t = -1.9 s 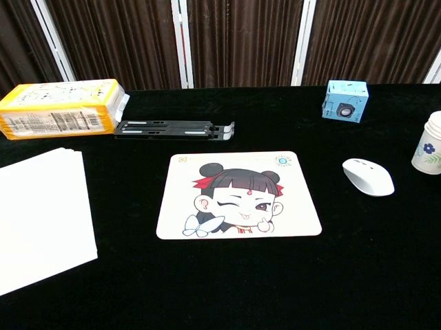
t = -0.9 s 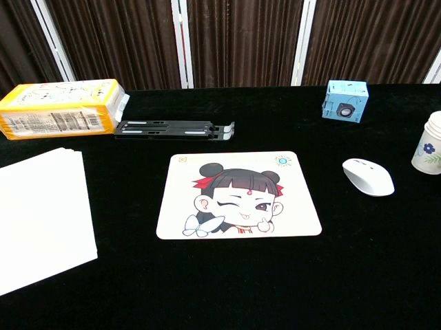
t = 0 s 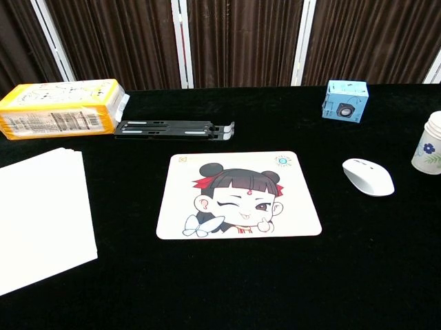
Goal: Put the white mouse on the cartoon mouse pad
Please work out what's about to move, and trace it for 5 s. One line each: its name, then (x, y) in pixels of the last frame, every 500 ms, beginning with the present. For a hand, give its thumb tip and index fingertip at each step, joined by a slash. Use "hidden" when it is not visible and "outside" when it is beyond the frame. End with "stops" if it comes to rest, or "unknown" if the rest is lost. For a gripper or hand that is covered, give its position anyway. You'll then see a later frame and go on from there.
white computer mouse: (369, 177) (369, 177) (369, 177) (369, 177) (369, 177) (369, 177) (371, 174) (376, 170) (379, 167) stops
right robot hand: outside (408, 208)/(389, 159) (391, 205)/(376, 162) (384, 193)/(383, 164) (377, 188)/(386, 166) (370, 190)/(382, 168) (367, 189)/(382, 167) (377, 182)/(390, 161) (381, 178)/(392, 157) (364, 182)/(366, 158) (361, 180)/(358, 152)

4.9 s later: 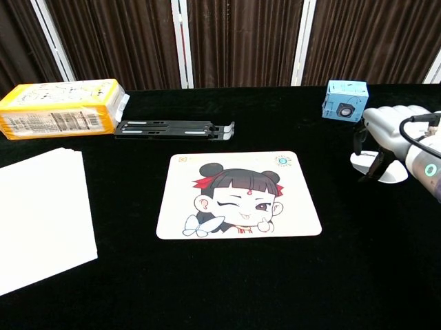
white computer mouse: (379, 167) (379, 167) (379, 167) (379, 167) (380, 166) (382, 166) (368, 161) (349, 154) (312, 152) (282, 175) (257, 194)
right robot hand: (360, 181)/(358, 154) (365, 179)/(361, 145) (371, 176)/(366, 138) (374, 175)/(369, 138) (379, 179)/(374, 141) (384, 180)/(380, 150) (371, 176)/(367, 145) (352, 170)/(347, 138) (316, 169)/(310, 136) (288, 193)/(281, 157) (264, 212)/(255, 174)

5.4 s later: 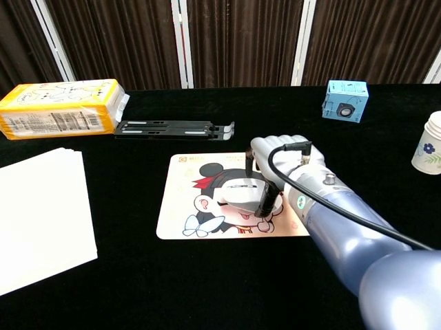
left robot hand: outside outside outside outside outside (85, 174)/(125, 105) (164, 185)/(199, 122) (209, 201)/(242, 140) (225, 207)/(256, 147) (228, 203)/(259, 144) (229, 195)/(260, 138)
right robot hand: (257, 215)/(249, 176) (286, 198)/(273, 141) (364, 164)/(345, 102) outside outside outside outside outside outside outside outside

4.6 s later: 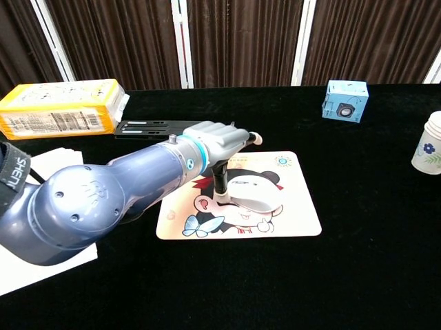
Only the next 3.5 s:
white computer mouse: (254, 194) (255, 191) (265, 190) (274, 190) (278, 190) stops
left robot hand: (229, 201)/(260, 142) (229, 193)/(260, 137) (239, 187)/(267, 132) (249, 182)/(276, 127) (253, 179)/(278, 124) (257, 173)/(280, 118) (260, 167)/(282, 111) (229, 134)/(251, 72)

